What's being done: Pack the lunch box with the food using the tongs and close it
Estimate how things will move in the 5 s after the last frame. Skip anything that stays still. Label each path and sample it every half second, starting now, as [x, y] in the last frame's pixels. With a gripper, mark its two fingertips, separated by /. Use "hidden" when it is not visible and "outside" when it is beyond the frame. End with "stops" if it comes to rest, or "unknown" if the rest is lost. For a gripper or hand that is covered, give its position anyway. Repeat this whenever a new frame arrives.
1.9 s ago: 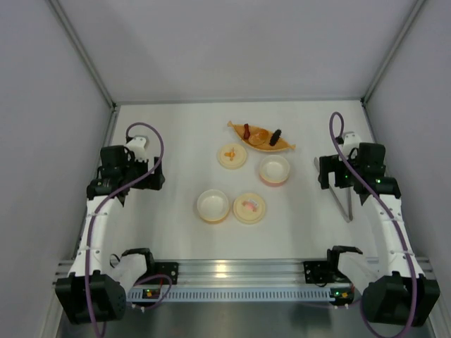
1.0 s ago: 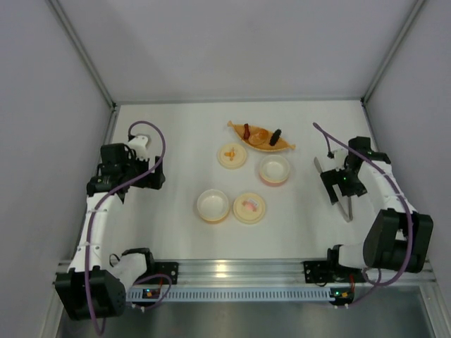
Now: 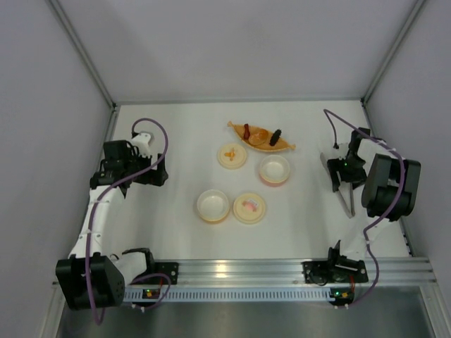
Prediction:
metal tongs: [342, 184] [341, 171] [339, 169] [340, 170] [336, 165] [338, 160] [339, 152] [320, 142] [298, 142] [290, 142] [285, 141]
robot's right gripper: [334, 191]/[351, 189] [332, 175]/[348, 174] [329, 174]/[349, 173] [332, 174]/[346, 173] [328, 168]/[341, 168] [330, 167]/[340, 167] [335, 157]/[345, 156] [318, 144]/[326, 144] [291, 146]/[299, 146] [285, 145]/[292, 145] [281, 144]/[290, 144]

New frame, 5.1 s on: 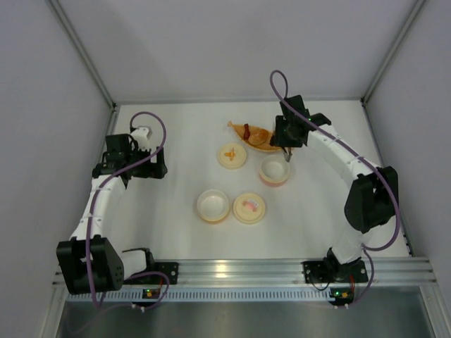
metal tongs: [283, 140] [281, 140] [281, 142] [280, 144] [280, 143] [280, 135] [251, 155] [236, 183] [236, 193] [236, 195] [235, 197]
black spiky sea cucumber: [276, 137] hidden hidden hidden [272, 137] [265, 127] [222, 155] [206, 189] [209, 203] [210, 206] [209, 208]
robot's right gripper: [278, 144]/[288, 145] [275, 146]/[285, 146] [275, 149]/[285, 149] [276, 150]/[282, 150] [276, 146]/[282, 146] [280, 138]/[285, 137] [252, 155]/[256, 152] [233, 193]/[235, 189] [236, 199]/[238, 195] [235, 202]/[238, 198] [234, 204]/[237, 200]

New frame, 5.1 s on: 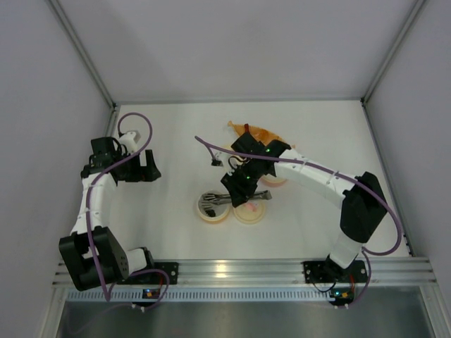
metal tongs: [235, 198] [238, 187] [250, 163] [268, 137] [265, 135] [261, 135] [259, 135] [259, 134] [261, 131] [267, 130] [266, 145]
red sausage: [247, 132] hidden hidden [247, 132] [247, 132] [247, 133] [247, 133] [246, 131] [245, 125] [247, 122] [236, 139]
robot's right gripper: [234, 205]/[237, 200] [233, 206]/[237, 198] [250, 166]/[256, 161] [264, 137]/[271, 134] [262, 140]/[269, 138] [257, 138]/[264, 136] [256, 141]/[262, 140] [257, 140]/[261, 140] [259, 134]/[263, 133] [264, 135]/[268, 134] [266, 144]/[269, 142]

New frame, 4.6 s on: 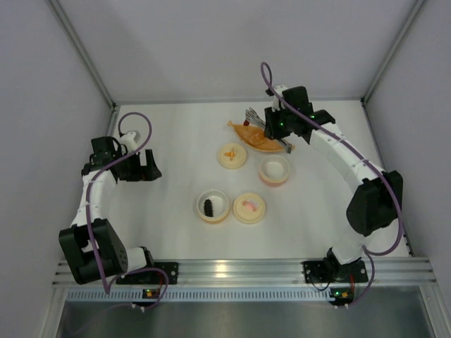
metal tongs: [269, 130] [264, 151] [258, 185] [254, 189] [250, 193] [246, 193] [255, 169] [273, 146] [272, 142] [267, 139] [266, 140]
red sausage: [247, 121] [232, 146] [223, 191] [220, 197] [218, 203] [213, 205] stops
robot's right gripper: [265, 134]/[269, 133] [263, 153]/[266, 151] [257, 190]/[259, 186] [250, 203]/[251, 200] [247, 203]/[249, 200] [244, 201]/[248, 194] [251, 177]/[257, 171] [266, 150]/[277, 147] [263, 141]/[278, 141] [261, 144]/[276, 144] [259, 146]/[274, 146]

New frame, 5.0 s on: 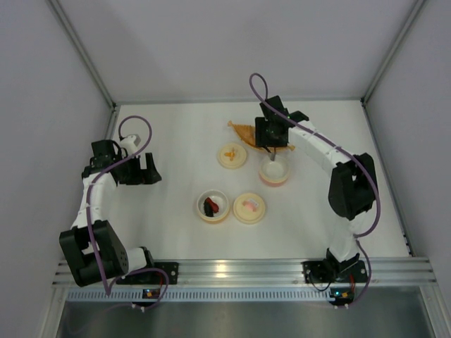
metal tongs: [266, 139] [265, 142] [266, 142] [271, 137] [274, 138] [287, 163] [297, 172] [301, 169] [298, 170] stops
golden-brown food piece: [258, 138] [258, 138] [258, 138] [259, 133] [258, 133] [266, 158] [273, 167] [276, 165] [274, 166] [273, 168] [273, 164]
robot's right gripper: [259, 145]/[274, 145] [259, 148]/[271, 148] [261, 148]/[269, 148] [268, 141]/[275, 141] [271, 139]/[277, 138] [289, 162]/[294, 159] [293, 177]/[298, 174] [298, 174]/[303, 172] [295, 174]/[300, 171] [295, 177]/[300, 174] [293, 175]/[301, 171]

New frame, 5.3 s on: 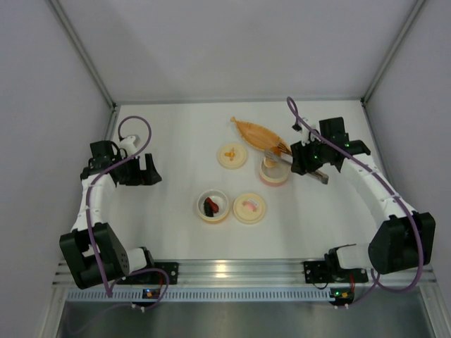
metal tongs: [297, 164] [297, 168] [296, 171] [300, 163] [329, 150] [350, 157] [347, 167] [343, 176] stops
robot's left gripper: [141, 178]/[161, 178] [141, 178]/[161, 178] [141, 178]/[161, 178] [141, 179]/[161, 178] [140, 176]/[160, 177] [142, 178]/[162, 177] [142, 177]/[162, 177] [142, 177]/[161, 177] [140, 174]/[160, 175] [168, 156]/[188, 161] [205, 146]/[227, 151]
robot's right gripper: [293, 169]/[301, 164] [294, 173]/[302, 168] [293, 178]/[303, 172] [293, 176]/[304, 170] [329, 151]/[342, 149] [344, 159]/[355, 160] [341, 172]/[353, 172] [335, 180]/[353, 179] [339, 154]/[362, 152] [335, 154]/[360, 151] [331, 169]/[355, 167]

